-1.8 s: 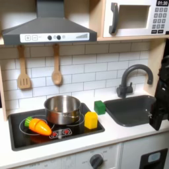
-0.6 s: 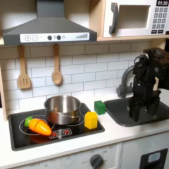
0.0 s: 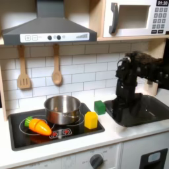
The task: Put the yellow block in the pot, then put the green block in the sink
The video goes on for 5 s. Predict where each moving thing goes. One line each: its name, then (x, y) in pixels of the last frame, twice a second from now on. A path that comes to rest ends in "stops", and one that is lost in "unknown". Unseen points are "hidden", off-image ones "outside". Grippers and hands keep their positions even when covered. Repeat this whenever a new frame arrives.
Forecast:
yellow block: (91, 120) (91, 120) (91, 120) (91, 120) (91, 120) (91, 120) (91, 120) (93, 120) (94, 113) (92, 99) (84, 95)
gripper: (126, 115) (113, 118) (104, 121) (98, 122) (94, 121) (93, 117) (93, 120) (94, 122) (95, 115) (94, 99) (85, 96)

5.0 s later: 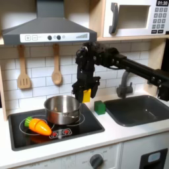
yellow block: (84, 95) (75, 97) (68, 99) (65, 99) (65, 103) (65, 106) (65, 111) stops
gripper: (85, 96) (74, 99) (68, 98) (66, 99) (67, 104) (67, 105) (67, 106) (71, 101) (78, 94) (92, 92) (95, 94)

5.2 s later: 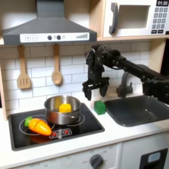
green block: (100, 107) (100, 107) (100, 107) (100, 107) (100, 107) (100, 107) (101, 106) (104, 102) (114, 101) (124, 102) (128, 107)
gripper: (96, 94) (99, 97) (100, 101) (100, 105) (100, 109) (100, 111) (100, 110) (103, 104) (114, 102) (123, 104) (128, 110)

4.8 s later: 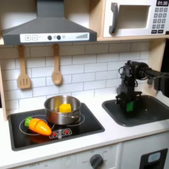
green block: (128, 104) (129, 111) (130, 118) (129, 119) stops
gripper: (127, 107) (128, 114) (129, 121) (129, 123) (129, 122) (131, 110) (130, 100) (125, 97) (113, 96) (100, 99) (94, 101)

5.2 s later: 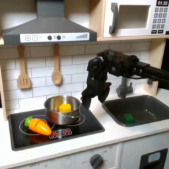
gripper: (94, 101) (94, 101) (81, 102) (72, 100) (68, 96) (61, 89) (60, 84) (60, 84) (59, 82) (54, 86) (54, 84)

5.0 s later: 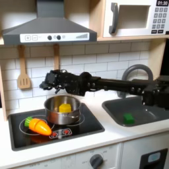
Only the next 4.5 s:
gripper: (54, 84) (51, 77) (55, 73) (54, 72) (55, 70) (55, 69) (56, 69) (56, 69) (57, 69) (58, 68)

